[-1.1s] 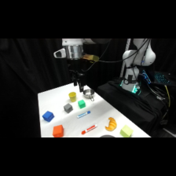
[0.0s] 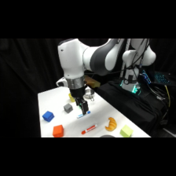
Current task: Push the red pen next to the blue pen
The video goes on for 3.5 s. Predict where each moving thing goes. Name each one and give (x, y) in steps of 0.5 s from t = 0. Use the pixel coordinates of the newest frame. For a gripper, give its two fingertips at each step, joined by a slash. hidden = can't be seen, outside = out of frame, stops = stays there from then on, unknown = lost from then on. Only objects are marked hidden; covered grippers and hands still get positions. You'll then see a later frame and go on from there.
red pen: (89, 129) (89, 129) (89, 129) (89, 129) (89, 129) (86, 122) (84, 116) (84, 115)
black robot gripper: (78, 106)/(84, 115) (79, 118)/(85, 128) (84, 130)/(91, 140) (87, 134)/(93, 146) (87, 134)/(94, 146) (85, 125)/(91, 136) (84, 116)/(89, 125) (82, 108)/(88, 116)

